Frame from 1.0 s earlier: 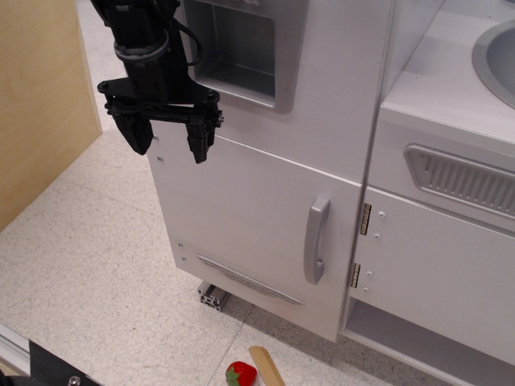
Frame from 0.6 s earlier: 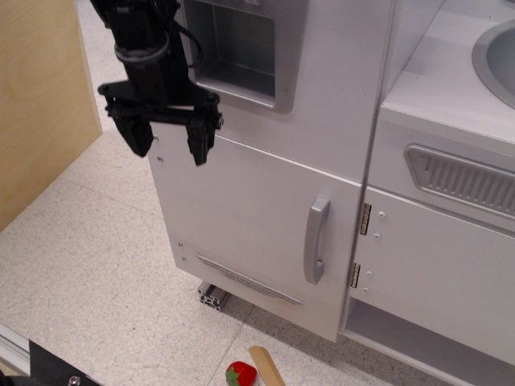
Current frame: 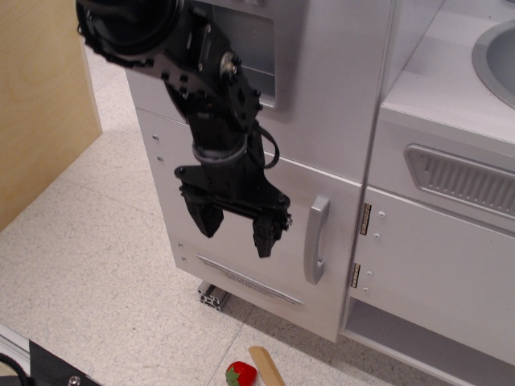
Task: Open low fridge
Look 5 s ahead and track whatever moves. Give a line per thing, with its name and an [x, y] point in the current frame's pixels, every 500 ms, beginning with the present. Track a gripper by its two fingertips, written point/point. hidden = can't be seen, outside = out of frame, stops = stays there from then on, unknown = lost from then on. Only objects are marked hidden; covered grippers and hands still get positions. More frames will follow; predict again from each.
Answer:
white fridge door with gray handle: [250, 224] [250, 224] [250, 224] [247, 229] [241, 236] [233, 243] [233, 243] [233, 243] [233, 243] [215, 254] [179, 267]
black robot gripper: [209, 236]/[264, 257] [244, 232]/[298, 253] [278, 227]/[332, 250] [281, 239]/[313, 255] [271, 261]/[287, 269] [243, 247]/[274, 263] [231, 204]/[287, 232] [277, 202]/[334, 227] [303, 216]/[360, 237] [268, 252]/[321, 277] [205, 273]/[253, 305]

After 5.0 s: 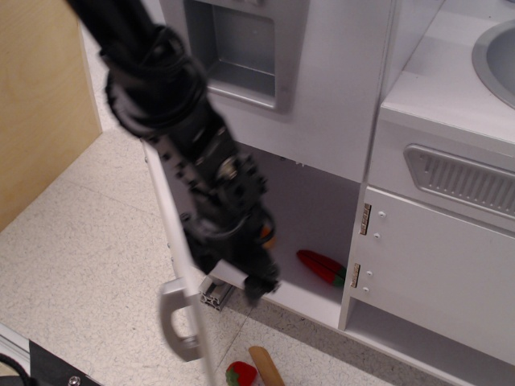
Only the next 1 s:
white fridge door with gray handle: [179, 267] [133, 262] [87, 257]
black robot gripper: [205, 273]/[253, 305] [159, 268]/[202, 300] [113, 262]/[150, 295]

